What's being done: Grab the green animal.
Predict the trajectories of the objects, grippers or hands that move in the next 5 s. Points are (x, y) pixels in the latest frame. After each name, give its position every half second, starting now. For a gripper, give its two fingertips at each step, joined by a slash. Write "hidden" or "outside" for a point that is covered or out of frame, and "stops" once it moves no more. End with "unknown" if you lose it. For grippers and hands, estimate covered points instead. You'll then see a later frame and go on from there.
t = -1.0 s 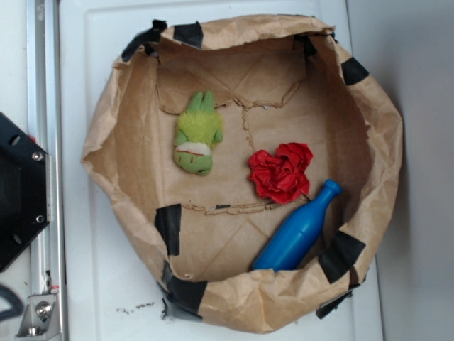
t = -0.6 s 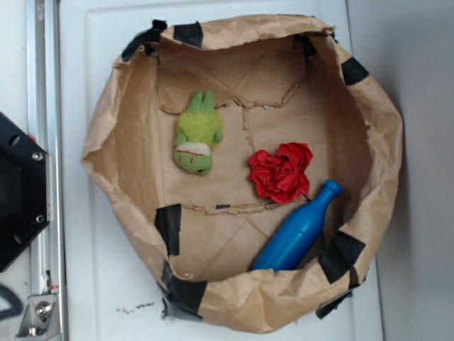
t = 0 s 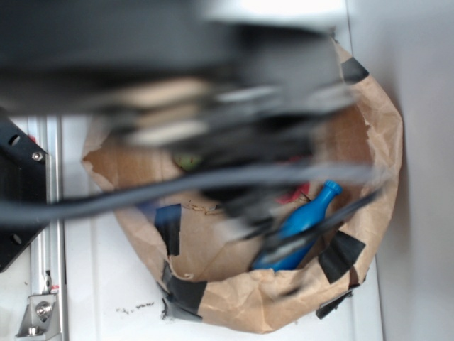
green plush animal: (198, 134) (198, 134) hidden (198, 134) hidden hidden hidden (198, 136) (198, 136) (210, 135) (215, 134)
red crumpled paper: (280, 172) (280, 172) (280, 172) (280, 172) (280, 172) (280, 172) (280, 172) (280, 172) (280, 172) (294, 169) (300, 167)
black robot gripper: (231, 229)/(152, 142) (276, 184)/(192, 102) (268, 180)/(183, 117) (264, 159)/(184, 109) (245, 153)/(177, 114) (233, 160)/(166, 125) (230, 163)/(161, 131) (227, 166)/(157, 135) (227, 166)/(157, 135) (242, 166)/(179, 134) (241, 159)/(190, 129)

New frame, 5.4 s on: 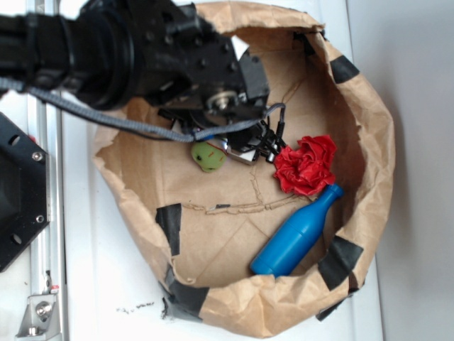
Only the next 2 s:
green plush animal: (220, 133) (245, 121) (238, 173) (232, 161) (226, 150)
black robot gripper: (240, 154)/(199, 124) (256, 155)/(225, 110) (248, 224)/(223, 160) (244, 208)/(218, 148) (240, 192)/(213, 136)

